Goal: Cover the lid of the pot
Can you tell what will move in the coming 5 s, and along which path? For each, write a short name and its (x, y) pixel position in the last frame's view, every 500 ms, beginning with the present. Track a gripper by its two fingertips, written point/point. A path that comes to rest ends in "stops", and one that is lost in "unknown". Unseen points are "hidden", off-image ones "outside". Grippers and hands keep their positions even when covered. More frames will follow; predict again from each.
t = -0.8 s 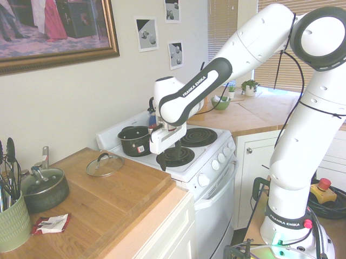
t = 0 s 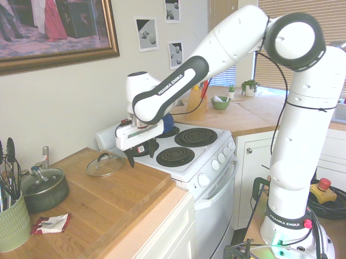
glass lid with black handle: (105, 165) (105, 165) (105, 165) (105, 165) (105, 165) (105, 165) (104, 165) (104, 165) (102, 163) (96, 154) (113, 142)
robot gripper: (133, 167)/(152, 158) (116, 164)/(136, 158) (98, 161)/(119, 158) (92, 161)/(113, 159) (94, 158)/(114, 158) (97, 159)/(112, 158) (98, 160)/(109, 160) (98, 161)/(105, 161) (98, 160)/(103, 159) (93, 150)/(97, 149) (110, 138)/(113, 137)

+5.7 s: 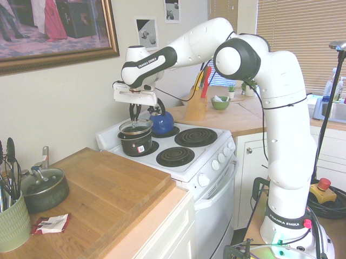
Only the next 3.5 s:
robot gripper: (132, 121)/(136, 121) (130, 123)/(133, 123) (127, 125)/(130, 125) (128, 127)/(131, 126) (131, 127)/(134, 127) (131, 128)/(134, 128) (129, 127)/(134, 127) (126, 124)/(135, 125)

